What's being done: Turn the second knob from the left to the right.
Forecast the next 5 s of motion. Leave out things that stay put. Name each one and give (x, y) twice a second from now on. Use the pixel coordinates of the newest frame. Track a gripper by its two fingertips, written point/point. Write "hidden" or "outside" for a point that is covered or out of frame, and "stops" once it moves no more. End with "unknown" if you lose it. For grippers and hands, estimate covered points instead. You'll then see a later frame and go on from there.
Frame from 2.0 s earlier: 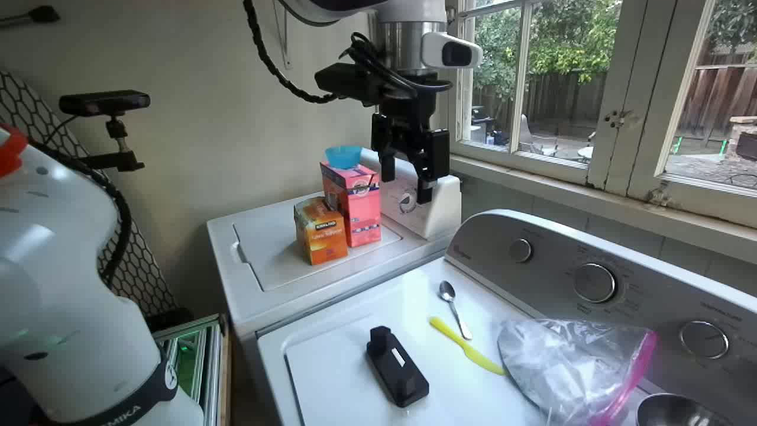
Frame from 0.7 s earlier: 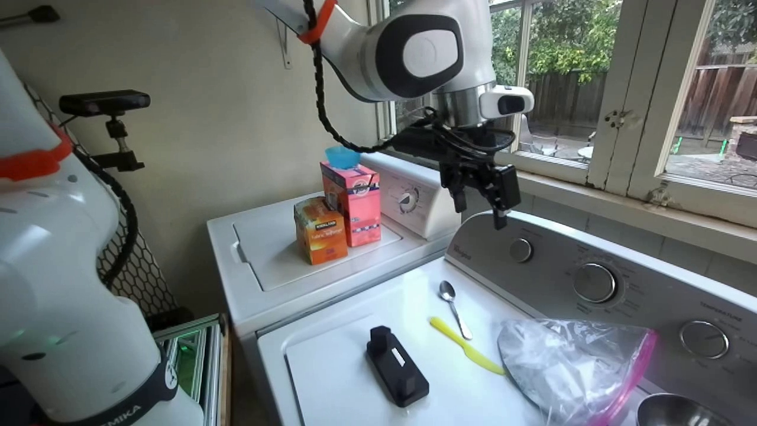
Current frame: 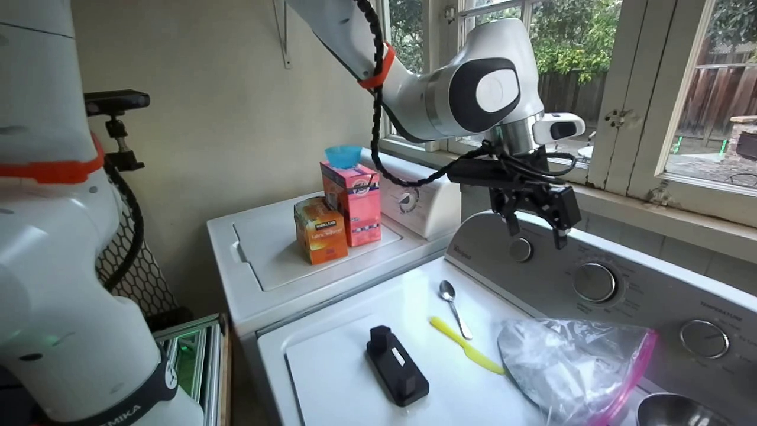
gripper: (561, 246)/(517, 235) (568, 253)/(522, 243) (590, 274)/(541, 263) (600, 280)/(551, 269) (620, 285)/(569, 274) (617, 286)/(575, 279) (616, 289)/(574, 277) (613, 293)/(575, 273) (613, 294)/(578, 271) (617, 282)/(565, 266) (636, 267)/(579, 270)

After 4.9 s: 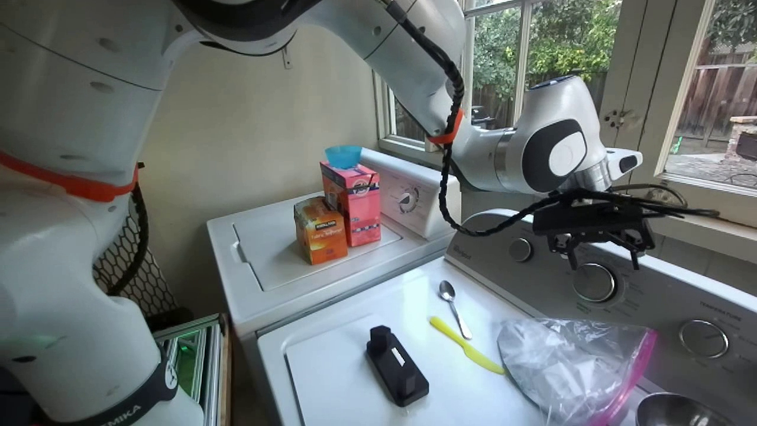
gripper: (635, 266)/(577, 268) (619, 270)/(564, 273) (616, 278)/(561, 279) (614, 279)/(560, 280) (615, 287)/(573, 288) (614, 288)/(573, 287) (612, 292)/(571, 283) (609, 296)/(570, 279) (606, 297)/(570, 276) (602, 299)/(570, 273) (598, 299)/(571, 271)

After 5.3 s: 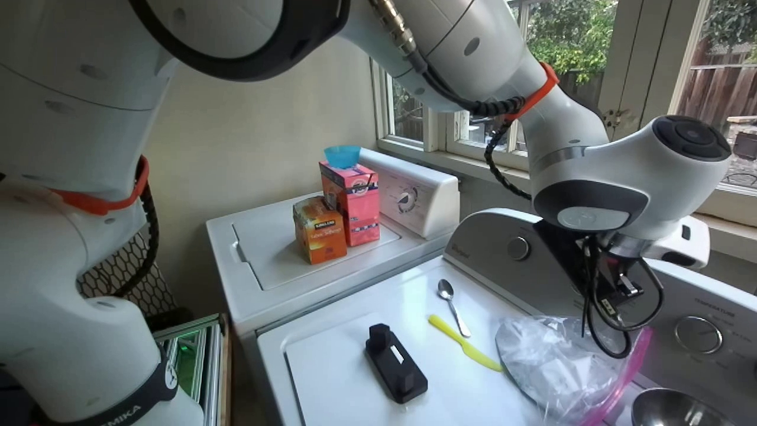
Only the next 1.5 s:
gripper: (596, 300)/(572, 269) (593, 299)/(567, 257) (592, 299)/(558, 262) (549, 279)/(515, 249)

